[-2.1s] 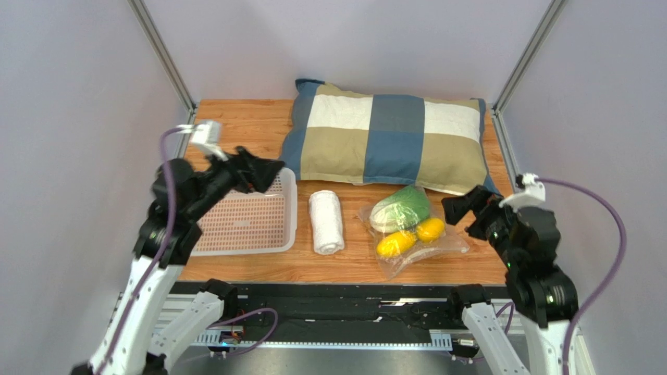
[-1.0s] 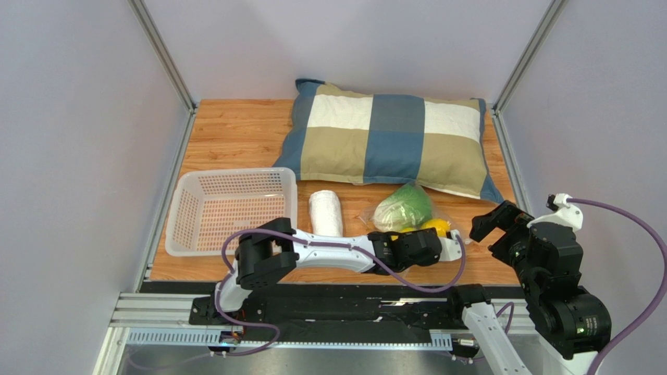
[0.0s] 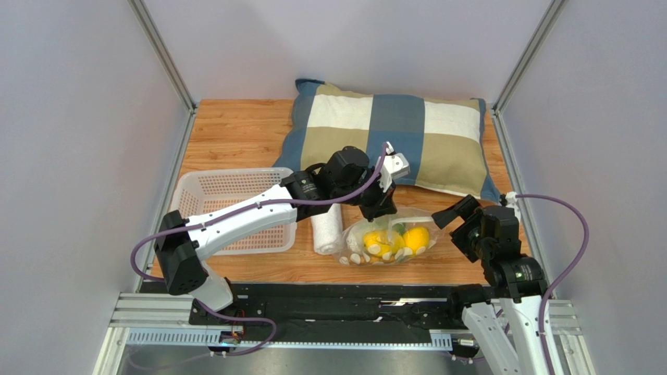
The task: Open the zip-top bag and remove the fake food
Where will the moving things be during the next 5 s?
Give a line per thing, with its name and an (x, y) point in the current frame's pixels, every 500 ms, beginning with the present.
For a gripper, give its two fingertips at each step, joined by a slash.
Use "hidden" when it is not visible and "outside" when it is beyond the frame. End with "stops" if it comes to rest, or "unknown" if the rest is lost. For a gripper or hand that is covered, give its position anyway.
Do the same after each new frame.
clear dotted zip-top bag of fake food: (389, 236) (391, 234) (399, 239) (404, 253) (415, 268) (407, 256) (384, 231) (384, 233) (383, 232) (378, 226) (378, 226)
robot's left gripper: (397, 211)/(397, 211) (400, 218)/(400, 218) (396, 220)/(396, 220) (397, 218)/(397, 218) (424, 239)/(434, 266) (417, 244)/(427, 261) (380, 209)/(394, 225) (392, 213)/(404, 229) (404, 234)/(413, 258) (416, 243)/(423, 269) (417, 248)/(417, 248)
robot's right gripper: (434, 214)/(455, 237) (429, 212)/(439, 224) (435, 205)/(435, 205) (432, 200)/(448, 216) (451, 202)/(473, 227) (465, 208)/(490, 235) (453, 214)/(479, 238) (413, 229)/(433, 248) (409, 227)/(409, 227) (434, 217)/(456, 239) (448, 218)/(471, 242)

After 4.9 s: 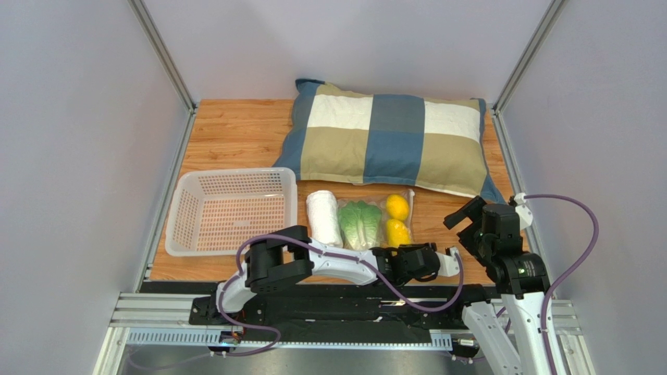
clear dotted zip-top bag of fake food: (378, 226) (378, 232) (379, 251) (381, 252) (389, 250) (408, 245) (421, 252) (426, 259) (429, 253) (431, 248) (421, 239)
robot's left gripper: (417, 246)/(418, 253) (413, 245)/(413, 245) (408, 243)/(408, 243) (409, 248)/(409, 248) (403, 248)/(403, 248) (406, 216)/(419, 249) (425, 226)/(437, 260) (432, 232)/(443, 264) (421, 244)/(427, 280) (424, 251)/(432, 283) (396, 231)/(396, 231)
robot's right gripper: (448, 217)/(471, 242) (439, 218)/(461, 242) (425, 208)/(442, 231) (413, 211)/(424, 227) (429, 206)/(430, 207) (439, 205)/(440, 206) (449, 208)/(450, 209) (452, 212)/(453, 213) (453, 212)/(454, 213) (453, 208)/(454, 210) (436, 195)/(456, 214)

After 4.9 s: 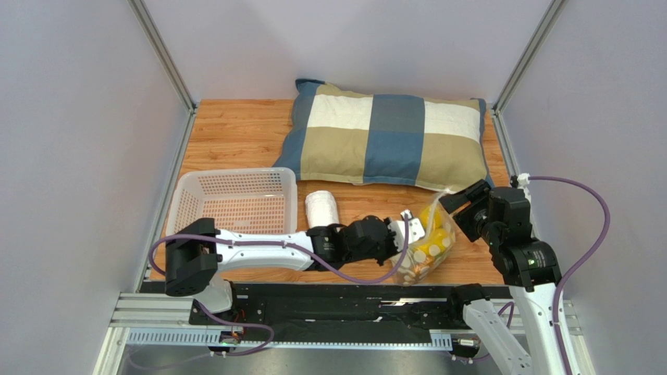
clear dotted zip-top bag of fake food: (424, 242) (407, 230) (405, 233) (405, 235) (407, 237) (402, 232) (404, 235) (402, 233) (381, 231) stops
robot's left gripper: (403, 242)/(403, 242) (384, 234)/(384, 234) (382, 239)/(382, 239) (383, 240)/(383, 240) (373, 215)/(383, 243) (403, 195)/(420, 220) (407, 191)/(425, 208) (414, 201)/(414, 201) (394, 209)/(394, 209) stops
robot's right gripper: (442, 198)/(455, 214) (420, 195)/(442, 204) (405, 180)/(428, 184) (388, 169)/(406, 179) (408, 182)/(408, 182) (412, 185)/(412, 185) (422, 195)/(422, 195) (419, 178)/(442, 197) (403, 201)/(428, 194) (402, 203)/(414, 194) (395, 201)/(395, 201)

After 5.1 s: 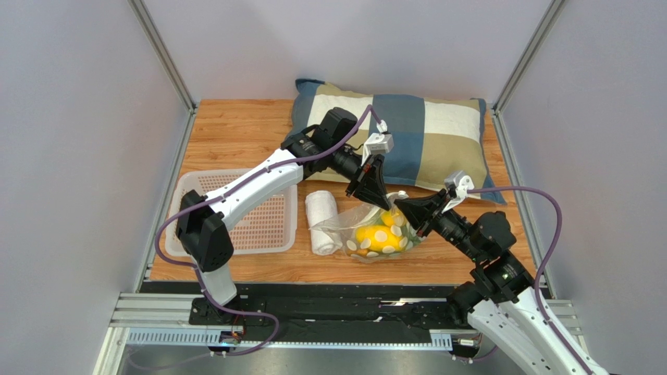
robot's left gripper: (391, 210)/(391, 210) (396, 191)/(397, 196) (413, 219)/(425, 250) (412, 190)/(427, 213) (410, 194)/(410, 194) (407, 213)/(407, 213) (405, 219)/(405, 219) (409, 205)/(407, 220) (411, 209)/(411, 209) (409, 213)/(409, 213) (403, 207)/(403, 207)
robot's right gripper: (395, 200)/(395, 200) (404, 201)/(404, 201) (467, 196)/(468, 196) (472, 206)/(478, 210) (424, 212)/(439, 214) (404, 216)/(416, 210) (395, 220)/(405, 211) (399, 220)/(399, 220) (397, 220)/(397, 220) (390, 222)/(396, 217) (402, 214)/(402, 214)

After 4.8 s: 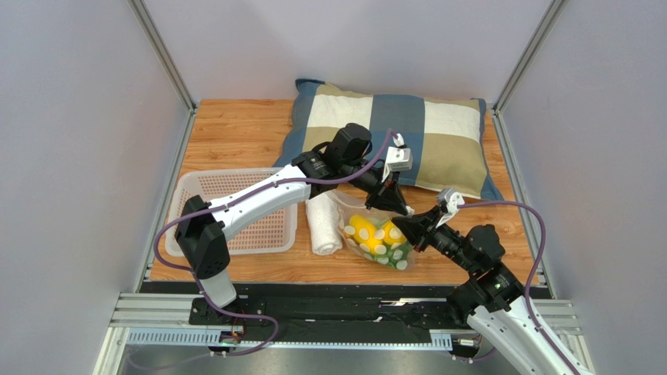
clear dotted zip-top bag of fake food: (376, 234) (397, 228) (395, 228) (394, 227) (394, 226) (394, 227) (395, 227) (395, 232) (394, 241) stops
robot's left gripper: (408, 214)/(408, 214) (384, 198)/(384, 198) (340, 199)/(340, 199) (323, 201)/(332, 205) (352, 197)/(363, 201) (359, 193)/(376, 187) (363, 194)/(374, 189) (374, 188)/(374, 188) (383, 196)/(383, 196) (386, 211)/(386, 211) (386, 210)/(386, 210)
robot's right gripper: (393, 218)/(393, 218) (418, 209)/(418, 209) (427, 212)/(427, 212) (422, 209)/(422, 209) (415, 210)/(415, 210) (415, 211)/(415, 211) (415, 211)/(415, 211) (411, 215)/(423, 211) (411, 214)/(432, 213) (392, 214)/(404, 214) (386, 208)/(395, 207)

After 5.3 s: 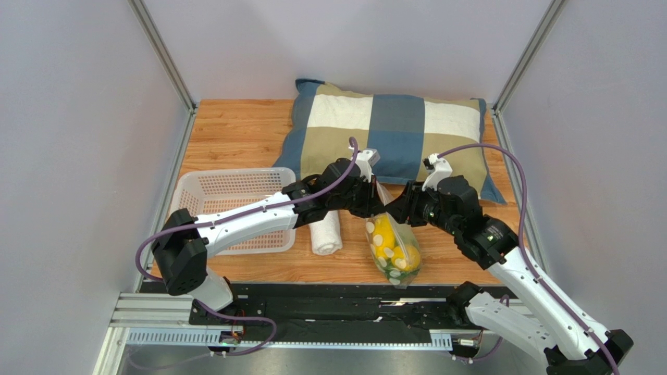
robot's right gripper: (386, 206)/(396, 205) (390, 205)/(396, 204) (396, 205)/(400, 204) (400, 206)/(400, 206) (398, 207)/(402, 206) (383, 207)/(397, 205) (391, 202)/(402, 201) (393, 202)/(402, 201) (392, 200)/(402, 199) (391, 204)/(400, 203) (390, 208)/(398, 207)

